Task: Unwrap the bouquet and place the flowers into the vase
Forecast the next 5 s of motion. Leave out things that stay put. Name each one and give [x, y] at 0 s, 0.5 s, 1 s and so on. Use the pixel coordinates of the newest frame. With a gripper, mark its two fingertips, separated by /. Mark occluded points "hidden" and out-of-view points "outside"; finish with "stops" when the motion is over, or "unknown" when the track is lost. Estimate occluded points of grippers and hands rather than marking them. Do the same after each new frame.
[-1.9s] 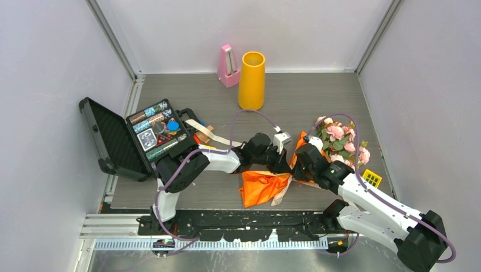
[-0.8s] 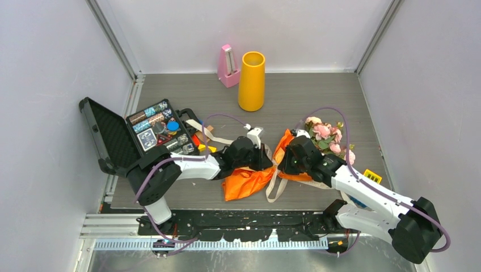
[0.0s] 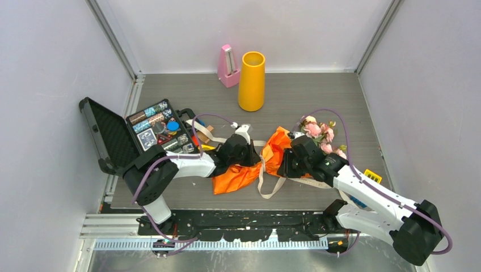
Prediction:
robot's left gripper: [259, 158]/[259, 158] [257, 158]/[257, 158] [256, 159]/[257, 159] [256, 159]/[257, 159] [256, 159]/[257, 159] [254, 159]/[256, 160] [249, 156]/[255, 161] [255, 159]/[260, 166] [258, 157]/[263, 165] stops
robot's right gripper: [278, 173]/[280, 173] [268, 166]/[272, 166] [261, 164]/[264, 164] [260, 166]/[263, 166] [261, 168]/[263, 168] [265, 170]/[265, 170] [265, 170]/[265, 170] [265, 171]/[265, 171] [265, 171]/[265, 171] [266, 172]/[266, 172] [271, 175]/[271, 175]

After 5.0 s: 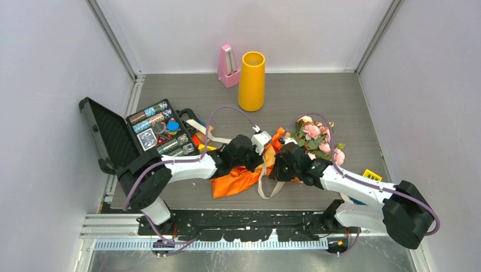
robot's left gripper: [262, 159]/[262, 160] [260, 161]/[260, 161] [259, 162]/[259, 162] [257, 162]/[258, 162] [257, 162]/[257, 163] [252, 158]/[253, 159] [250, 160]/[250, 160] [251, 161]/[252, 161] [251, 161]/[252, 162] [250, 159]/[250, 159] [244, 156]/[247, 157]
robot's right gripper: [271, 176]/[271, 176] [266, 171]/[268, 171] [263, 170]/[265, 170] [258, 170]/[261, 170] [257, 170]/[258, 170] [267, 168]/[267, 168] [266, 167]/[269, 167] [256, 167]/[260, 167] [254, 167]/[256, 167] [256, 165]/[256, 165] [261, 171]/[261, 171]

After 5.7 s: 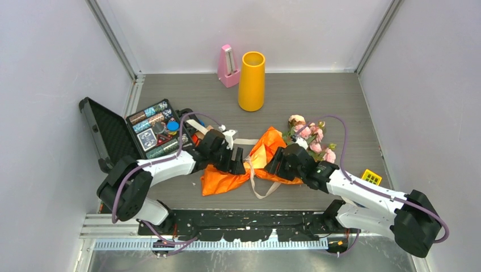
bouquet of pink flowers in orange wrapping: [273, 157] [273, 152] [272, 150] stops
cream ribbon: [255, 165] [263, 164] [268, 163] stops
robot's left gripper: [231, 167]/[244, 171] [243, 179]/[256, 184] [249, 174]/[263, 179] [255, 161]/[262, 166] [257, 159]/[262, 164] [259, 156]/[264, 161] [262, 158]/[262, 159] [263, 158]/[264, 158] [263, 158]/[263, 158] [261, 157]/[261, 157] [256, 154]/[256, 155]
robot's right gripper: [265, 168]/[276, 172] [276, 162]/[288, 167] [274, 147]/[288, 149] [277, 156]/[290, 157] [278, 161]/[289, 163] [276, 166]/[287, 167] [274, 170]/[283, 170] [271, 168]/[279, 168] [266, 162]/[272, 162] [268, 161]/[268, 161] [274, 168]/[274, 168]

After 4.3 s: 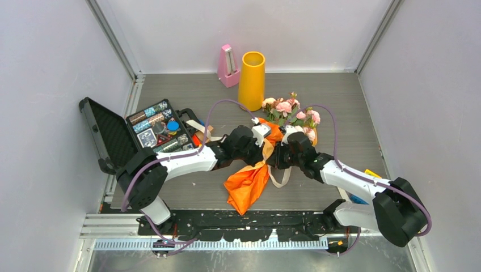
robot's left gripper: [262, 157]/[262, 158] [258, 155]/[258, 155] [252, 154]/[253, 155] [248, 156]/[251, 157] [251, 149]/[258, 156] [256, 151]/[261, 158] [259, 154]/[259, 154] [254, 158]/[255, 159] [247, 154]/[248, 155] [241, 159]/[242, 159] [237, 166]/[241, 166]
robot's right gripper: [267, 162]/[268, 162] [271, 162]/[271, 162] [278, 168]/[278, 168] [281, 171]/[281, 171] [281, 171]/[281, 171] [280, 171]/[280, 171] [282, 171]/[282, 171] [283, 169]/[283, 169] [286, 168]/[286, 168] [287, 164]/[287, 164] [289, 172]/[292, 173]

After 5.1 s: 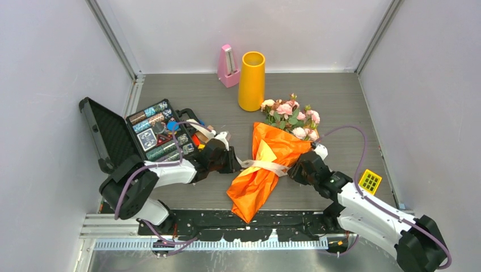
robot's left gripper: [236, 166]/[240, 166] [230, 150]/[242, 153] [238, 154]/[249, 159] [240, 158]/[247, 162] [243, 160]/[244, 161] [236, 161]/[237, 161] [230, 166]/[231, 166] stops
robot's right gripper: [289, 172]/[293, 174] [281, 160]/[296, 163] [260, 164]/[273, 161] [261, 163]/[265, 161] [263, 163]/[263, 163] [282, 155]/[282, 155] [302, 160]/[302, 160] [268, 168]/[277, 166] [255, 177]/[263, 173] [253, 178]/[255, 177] [275, 165]/[275, 165]

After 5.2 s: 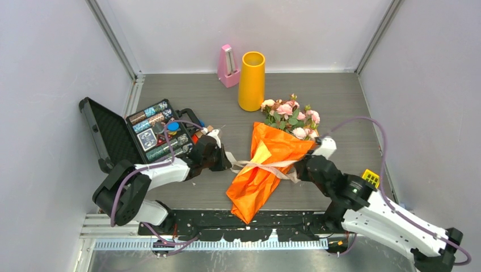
cream ribbon: [270, 168] [282, 171] [297, 172] [304, 174] [304, 174] [302, 174] [294, 173] [283, 171] [280, 171] [284, 172] [286, 174]
robot's left gripper: [230, 164]/[230, 164] [224, 155]/[234, 158] [258, 160]/[267, 172] [263, 160]/[270, 173] [260, 159]/[266, 172] [263, 159]/[263, 159] [252, 154]/[253, 155] [225, 153]/[225, 153] [206, 158]/[208, 157] [204, 149]/[218, 147] [252, 168]/[264, 182]
robot's right gripper: [295, 164]/[295, 164] [329, 161]/[329, 161] [337, 162]/[337, 162] [337, 162]/[337, 162] [337, 162]/[337, 162] [332, 160]/[332, 160] [324, 155]/[324, 155] [343, 154]/[343, 154] [353, 159]/[353, 159] [338, 145]/[356, 160] [306, 148]/[324, 158]

